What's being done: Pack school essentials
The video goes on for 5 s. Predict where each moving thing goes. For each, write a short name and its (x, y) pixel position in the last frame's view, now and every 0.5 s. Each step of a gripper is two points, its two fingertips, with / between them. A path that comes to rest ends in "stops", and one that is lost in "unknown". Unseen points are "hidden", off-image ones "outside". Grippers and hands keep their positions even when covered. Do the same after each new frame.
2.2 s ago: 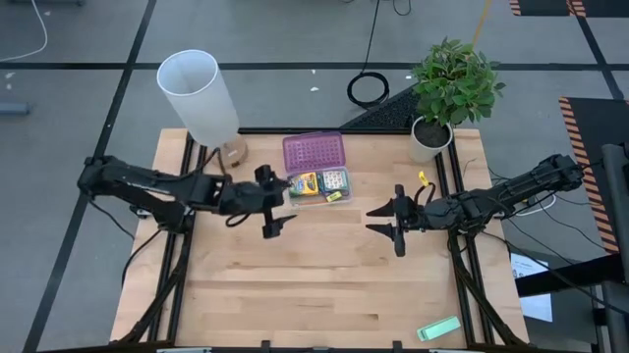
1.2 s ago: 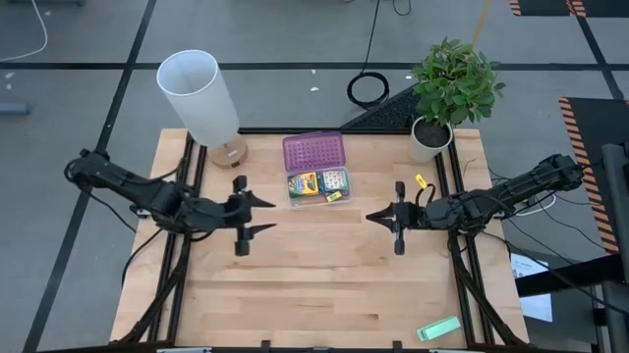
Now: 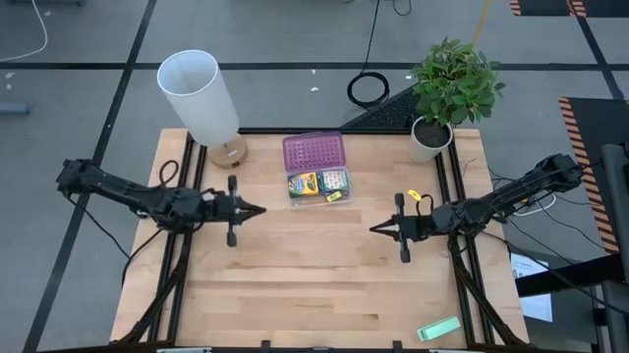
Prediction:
robot's left gripper: (266, 210)/(266, 211) (263, 226)/(263, 227) (260, 231)/(260, 231) (260, 228)/(260, 229) (261, 225)/(261, 225) (261, 225)/(261, 225) (262, 223)/(262, 224) (262, 223)/(262, 224) (262, 223)/(262, 224) (261, 226)/(261, 226) (256, 218)/(256, 218)
robot's right gripper: (370, 229)/(370, 229) (375, 234)/(375, 234) (382, 232)/(382, 232) (387, 229)/(387, 229) (391, 219)/(391, 219) (391, 212)/(391, 212) stops

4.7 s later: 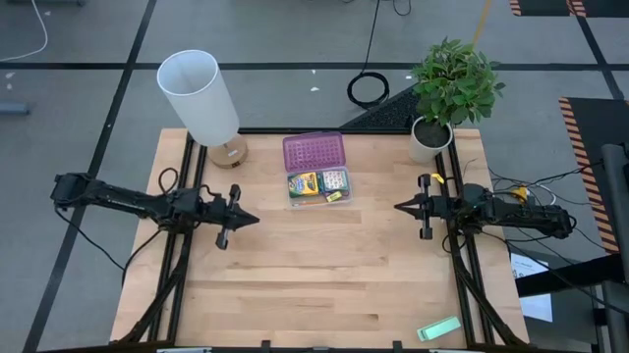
robot's left gripper: (260, 222)/(260, 222) (254, 218)/(254, 218) (246, 213)/(246, 214) stops

